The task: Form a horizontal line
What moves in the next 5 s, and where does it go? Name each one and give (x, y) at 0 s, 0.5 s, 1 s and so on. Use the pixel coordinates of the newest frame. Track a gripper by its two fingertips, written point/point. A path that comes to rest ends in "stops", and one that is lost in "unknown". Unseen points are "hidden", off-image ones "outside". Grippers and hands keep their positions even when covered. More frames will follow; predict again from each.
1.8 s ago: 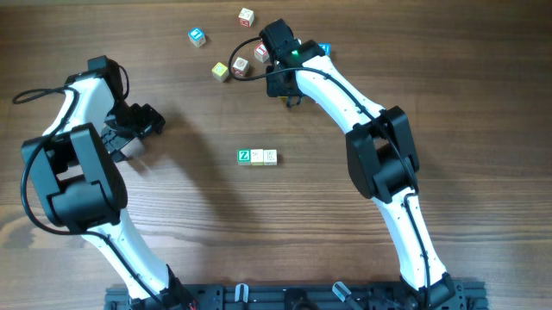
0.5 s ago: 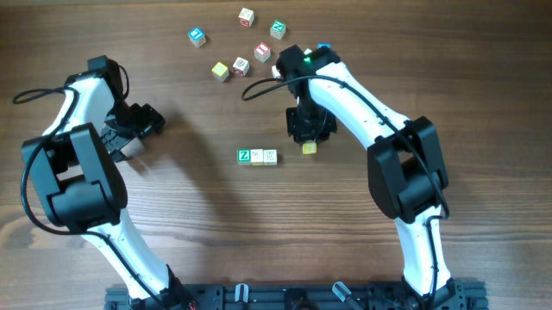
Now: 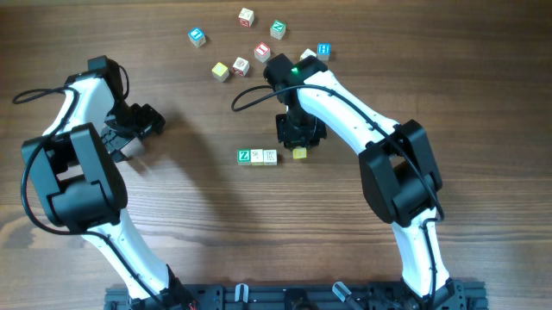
yellow-sided letter block: (299, 152) (299, 155) (298, 159) (296, 161) (292, 160) (281, 158) stops
robot's right gripper: (294, 148)/(305, 147) (285, 154)/(308, 152) (314, 156)/(336, 157) (316, 168)/(326, 169) (306, 173)/(309, 174) (290, 164)/(297, 166) (296, 165)/(302, 166) (296, 155)/(303, 157) (291, 152)/(298, 153) (289, 151)/(297, 152) (305, 152)/(307, 153)

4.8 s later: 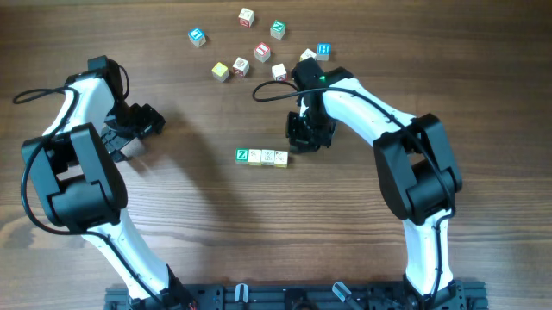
robot's right gripper: (293, 149)/(299, 151) (296, 159)/(298, 159) (291, 155)/(293, 155) (298, 160)/(298, 160) (291, 158)/(291, 158) (304, 153)/(305, 153) (323, 134)/(325, 134) (332, 134)/(332, 134) (326, 28)/(377, 27) (317, 72)/(350, 75) (313, 87)/(338, 90)

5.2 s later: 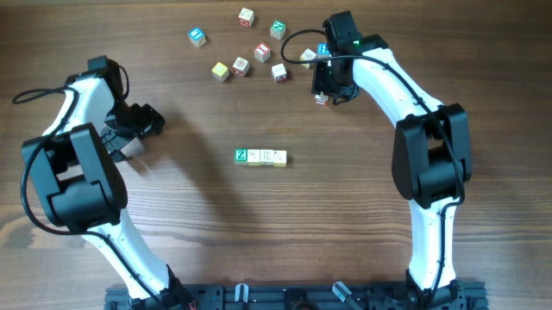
red-sided letter block: (321, 96) (322, 98) (324, 99) (327, 97) (333, 109) (325, 141) (302, 152) stops
robot's right gripper: (317, 89)/(335, 91) (320, 92)/(332, 94) (318, 101)/(332, 103) (324, 96)/(334, 98) (335, 105)/(346, 107) (318, 138)/(329, 138) (294, 153)/(304, 153) (298, 149)/(309, 149) (299, 153)/(309, 153) stops

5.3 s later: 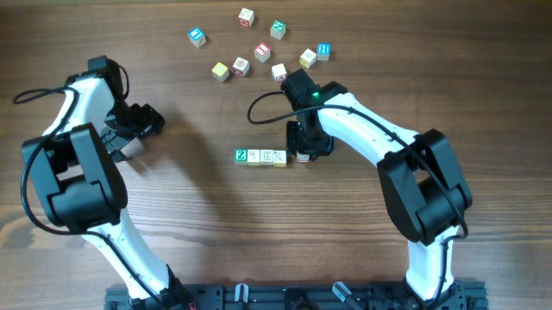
robot's right gripper: (293, 151)/(312, 152) (292, 137)/(312, 138) (297, 134)/(318, 136) (315, 141)/(328, 143) (311, 149)/(326, 151) (322, 155)/(323, 155) (314, 152)/(314, 152) (313, 151)/(313, 151) (310, 151)/(311, 151) (320, 163)/(320, 163) (307, 155)/(307, 155)

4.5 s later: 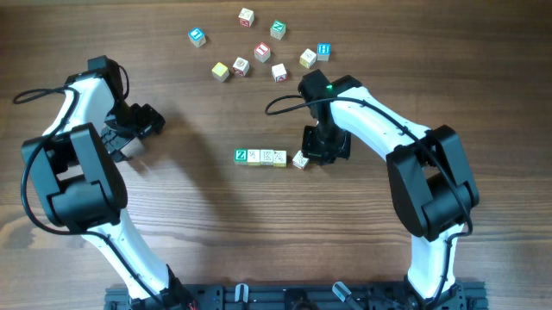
robot's right gripper: (320, 163)/(320, 163) (307, 155)/(307, 155) (304, 162)/(304, 162) (303, 160)/(303, 160) (306, 158)/(307, 158) (304, 157)/(306, 157) (302, 161)/(304, 161) (316, 138)/(317, 138) (264, 102)/(264, 102) (254, 120)/(254, 120) (254, 122)/(255, 122)

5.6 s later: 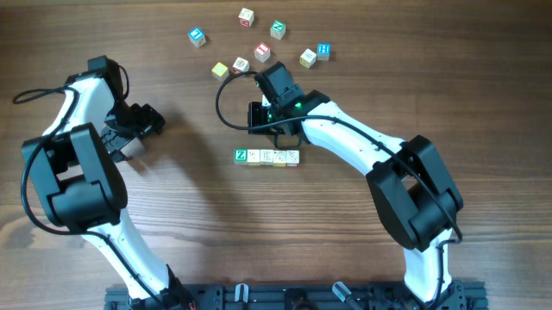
robot's right gripper: (254, 123)/(254, 123) (255, 126)/(255, 126) (263, 138)/(263, 138) (267, 144)/(267, 144) (267, 147)/(268, 147) (286, 122)/(287, 122) (363, 102)/(400, 113) (367, 74)/(403, 87) stops

